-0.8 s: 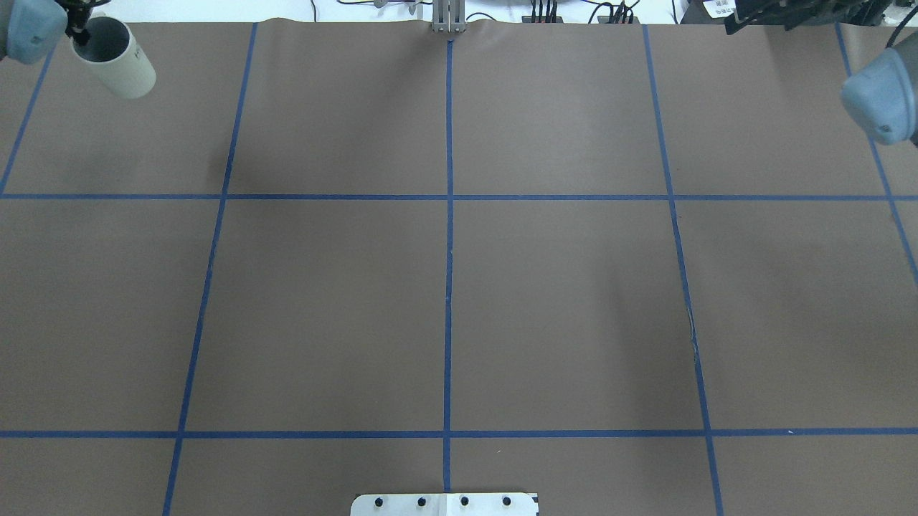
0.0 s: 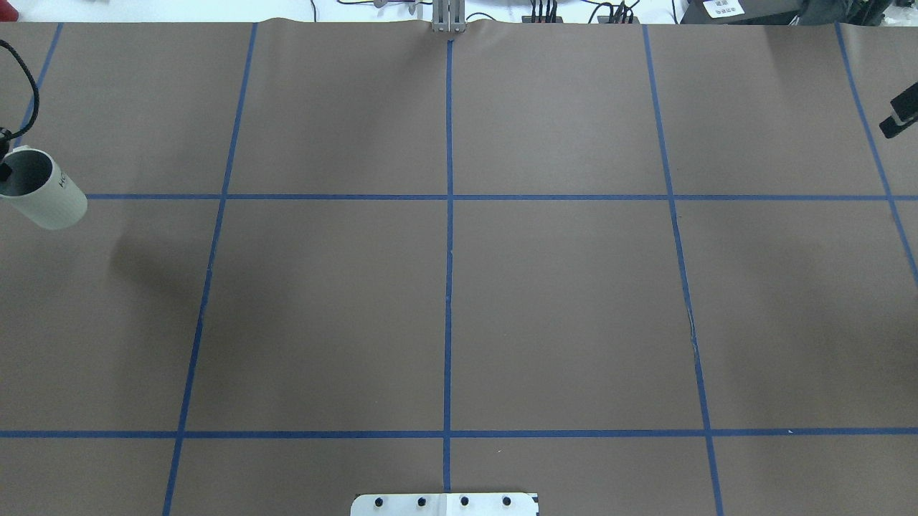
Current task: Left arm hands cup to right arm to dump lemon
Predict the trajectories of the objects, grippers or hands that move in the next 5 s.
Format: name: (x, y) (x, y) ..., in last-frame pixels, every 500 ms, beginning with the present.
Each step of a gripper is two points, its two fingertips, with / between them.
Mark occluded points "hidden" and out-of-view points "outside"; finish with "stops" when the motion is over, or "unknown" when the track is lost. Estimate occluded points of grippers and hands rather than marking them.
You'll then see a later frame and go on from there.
white mug: (42, 189) (56, 244) (71, 271) stops
robot's left gripper: outside (4, 247)/(7, 248) (24, 270)/(27, 270) (13, 263)/(45, 270) outside/(8, 224) outside outside outside outside outside outside
robot's right gripper: (881, 138)/outside (915, 161)/outside outside outside outside outside outside outside outside outside outside

